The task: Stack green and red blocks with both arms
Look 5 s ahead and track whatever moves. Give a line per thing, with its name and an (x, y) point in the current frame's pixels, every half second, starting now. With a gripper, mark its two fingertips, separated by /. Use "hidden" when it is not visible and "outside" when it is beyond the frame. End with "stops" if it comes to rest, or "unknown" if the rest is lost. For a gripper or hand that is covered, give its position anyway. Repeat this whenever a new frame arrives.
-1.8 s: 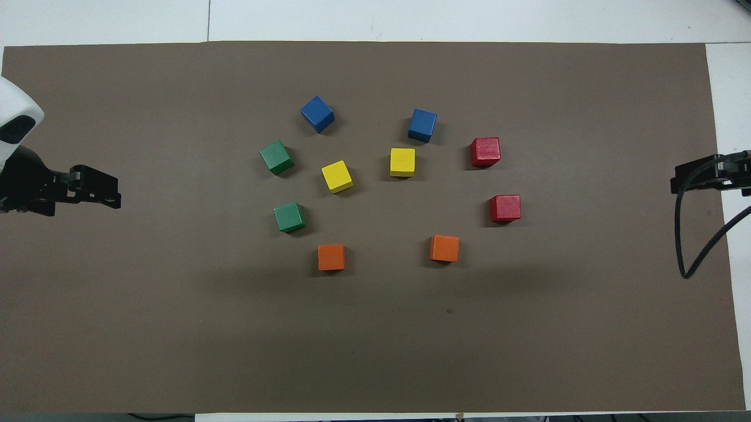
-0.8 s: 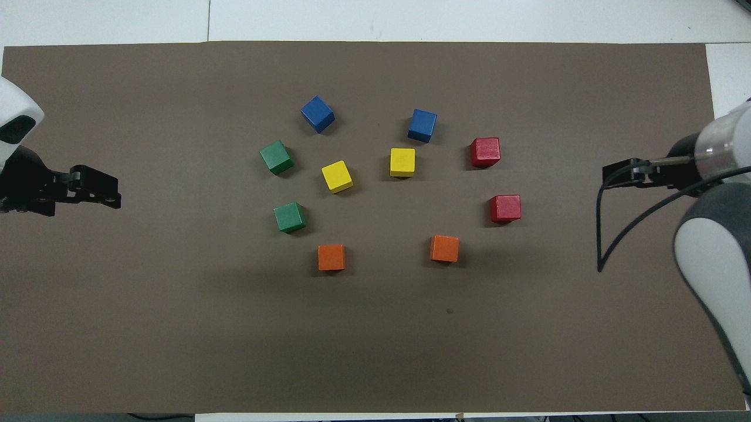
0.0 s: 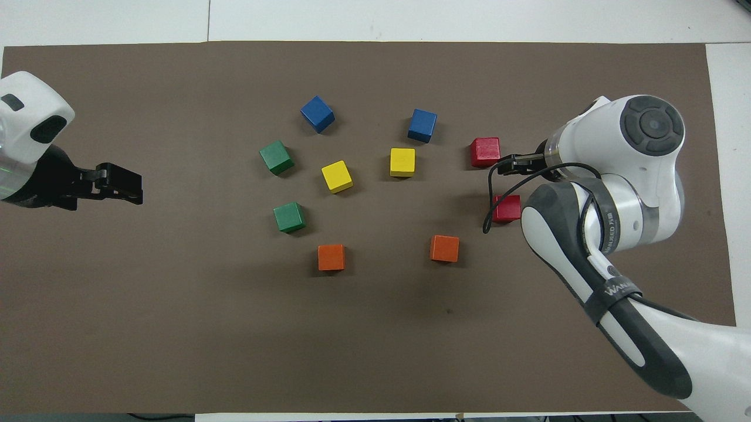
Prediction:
green block: (289, 217) (289, 217) (289, 217) (289, 217) (289, 217) (289, 217) (289, 216) (253, 209) (167, 194) (148, 186) (155, 191)
red block: (506, 209) (506, 209) (506, 209) (506, 209) (506, 209) (515, 207) (578, 199) (597, 200) (598, 199) (598, 199) hidden
robot's left gripper: (136, 196)/(73, 202) (223, 176)/(171, 187) (286, 186)/(242, 200) (299, 201)/(259, 217) (309, 203)/(270, 219) (309, 207)/(271, 222) (308, 211)/(273, 225) (267, 203)/(243, 209) (171, 191)/(146, 193) (161, 181)/(136, 181) (168, 188)/(144, 188)
robot's right gripper: (551, 168)/(507, 169) (539, 180)/(496, 181) (530, 196)/(489, 197) (529, 205)/(488, 206) (526, 207)/(488, 208) (520, 206)/(496, 206) (598, 196)/(575, 198) (612, 199)/(588, 201) (617, 197)/(584, 200) (623, 167)/(578, 172) (572, 136)/(523, 143)

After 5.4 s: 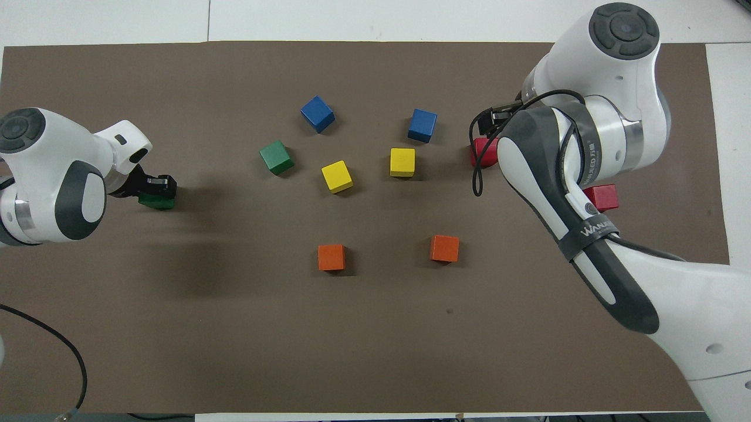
green block: (276, 157) (276, 157) (276, 157) (276, 157) (276, 157) (276, 157) (278, 158) (272, 156) (214, 152) (161, 163) (131, 176)
red block: (486, 151) hidden (486, 151) (486, 151) hidden (609, 143) (617, 165) (612, 189) (611, 196) stops
robot's left gripper: (169, 192)/(145, 192) (172, 195)/(142, 195) (177, 158)/(134, 164) (252, 138)/(213, 157) (281, 135)/(244, 156) (291, 141)/(254, 160) (295, 151)/(259, 169) (285, 152)/(264, 163) (229, 150)/(204, 157) (162, 166)/(135, 165) (145, 177)/(119, 179)
robot's right gripper: (536, 125)/(490, 132) (513, 122)/(470, 126) (511, 136)/(470, 139) (508, 142)/(468, 145) (503, 147)/(480, 149) (606, 133)/(578, 136) (634, 155)/(607, 158) (626, 169)/(599, 173) (624, 184)/(599, 187) (627, 189)/(602, 192) (625, 192)/(600, 196)

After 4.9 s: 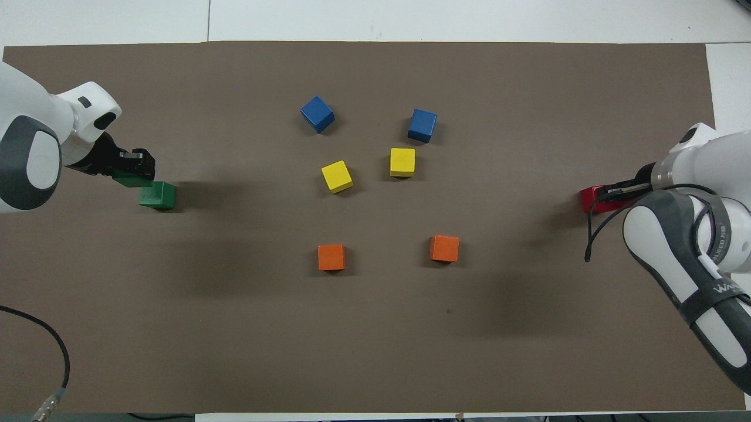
green block: (133, 173) (127, 182) (135, 183) (133, 187) (136, 190) (139, 192) stops
robot's left gripper: (148, 173)/(122, 174) (140, 180)/(115, 180) (149, 185)/(124, 183) (147, 187)/(122, 187) (150, 189)/(125, 189) (151, 192)/(125, 192) (153, 196)/(128, 196) (155, 196)/(130, 197) (155, 197)/(130, 197) (161, 196)/(119, 196) (155, 192)/(111, 192)
robot's right gripper: (625, 191)/(601, 195) (624, 193)/(599, 197) (624, 192)/(599, 196) (624, 189)/(599, 193) (623, 189)/(598, 192) (626, 188)/(591, 193) (630, 186)/(591, 192) (646, 164)/(599, 170) (714, 172)/(654, 179) (750, 180)/(684, 187) outside/(689, 189)

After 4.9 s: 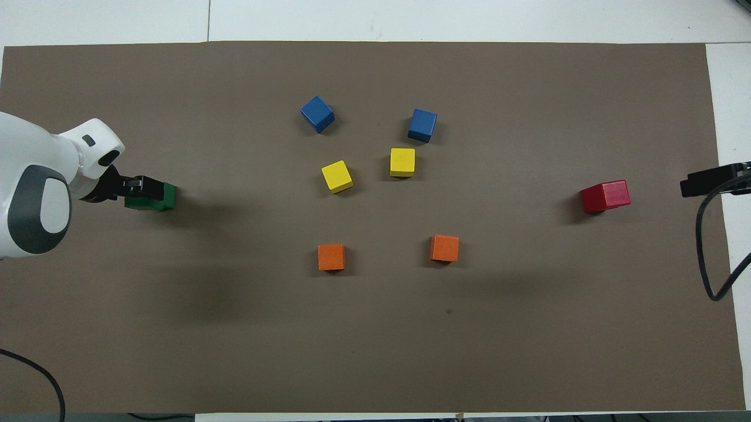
robot's left gripper: (157, 193)/(113, 193) (137, 187)/(89, 187) (125, 183)/(75, 183) (122, 183)/(71, 183) (102, 195)/(44, 194) (84, 210)/(23, 210) (82, 209)/(19, 207) (91, 199)/(28, 195) (89, 197)/(24, 194) (90, 191)/(25, 187) (92, 193)/(29, 189)
robot's right gripper: outside/(688, 189) outside/(693, 195) outside/(693, 195) outside/(702, 200) stops

